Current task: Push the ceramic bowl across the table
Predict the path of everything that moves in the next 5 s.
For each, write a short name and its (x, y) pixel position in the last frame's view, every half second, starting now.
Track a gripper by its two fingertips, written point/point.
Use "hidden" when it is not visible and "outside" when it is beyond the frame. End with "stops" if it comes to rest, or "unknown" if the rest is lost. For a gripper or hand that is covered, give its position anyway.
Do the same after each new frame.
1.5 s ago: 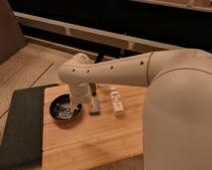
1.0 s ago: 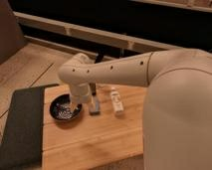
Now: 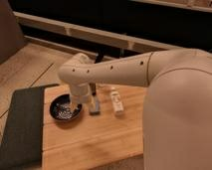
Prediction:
robot's right gripper: (75, 112)/(95, 109) (75, 112)/(95, 109) (78, 103)/(97, 105) (84, 94)/(101, 100) (84, 94)/(101, 100) (80, 97)/(99, 100) (75, 104)/(96, 98) (78, 105)/(94, 93) (80, 103)/(95, 90) (80, 103)/(95, 90) (81, 101)/(91, 86)

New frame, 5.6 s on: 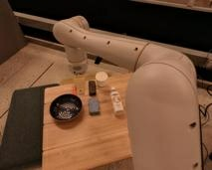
black patterned ceramic bowl: (66, 108) (66, 108) (66, 108) (66, 108) (66, 108) (66, 108) (66, 108) (65, 108) (64, 108) (62, 108) (61, 108)
robot's right gripper: (83, 96)/(82, 81) (85, 99)/(84, 84) (90, 108)/(90, 94) (91, 106)/(90, 91) (91, 106)/(90, 91) (96, 104)/(95, 89) (95, 107)/(92, 93) (89, 110)/(84, 98) (88, 115)/(84, 105) (78, 106)/(74, 95) (71, 103)/(68, 91)

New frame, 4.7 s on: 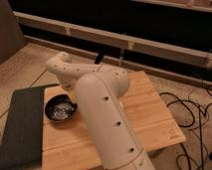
black patterned ceramic bowl: (61, 108) (61, 108) (59, 109) (57, 109) (54, 109) (53, 109) (53, 109) (53, 109) (53, 109) (52, 109) (43, 108)
robot's right gripper: (72, 101)/(68, 89) (77, 107)/(75, 94) (92, 111)/(92, 98) (81, 117)/(80, 106) (73, 114)/(71, 102) (62, 103)/(60, 88) (59, 102)/(58, 87) (70, 101)/(67, 85) (74, 110)/(74, 93) (71, 115)/(71, 100) (59, 113)/(58, 98)

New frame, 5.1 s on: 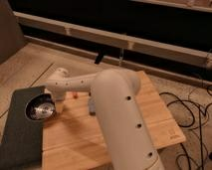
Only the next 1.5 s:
black patterned ceramic bowl: (40, 107) (18, 133) (3, 157) hidden
robot's right gripper: (56, 112)/(54, 96) (44, 109)/(43, 93) stops

